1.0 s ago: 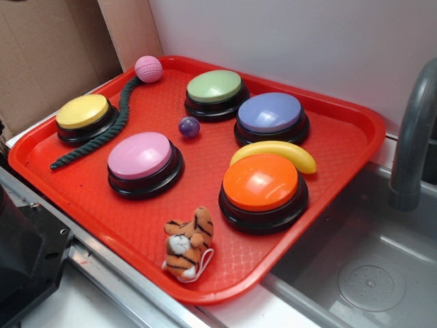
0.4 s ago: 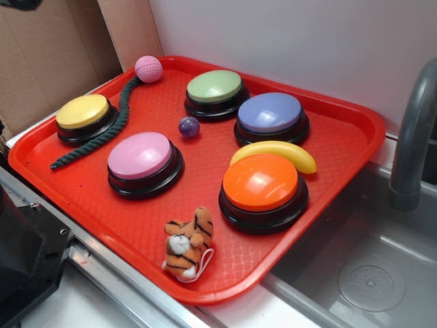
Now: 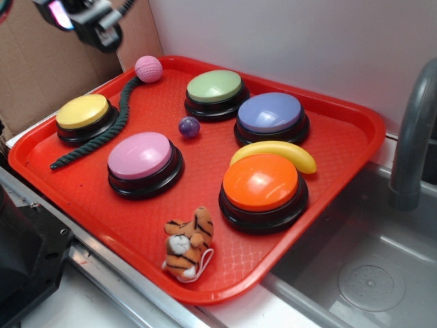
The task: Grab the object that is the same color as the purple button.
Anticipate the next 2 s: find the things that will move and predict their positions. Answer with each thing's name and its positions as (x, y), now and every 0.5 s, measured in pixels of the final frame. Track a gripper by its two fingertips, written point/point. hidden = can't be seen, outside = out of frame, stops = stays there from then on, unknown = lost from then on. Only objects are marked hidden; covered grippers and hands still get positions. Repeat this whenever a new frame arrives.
robot's right gripper: (76, 28)/(108, 43) (128, 69)/(163, 86) (151, 109)/(186, 126) (171, 132)/(203, 148) (180, 130)/(206, 142)

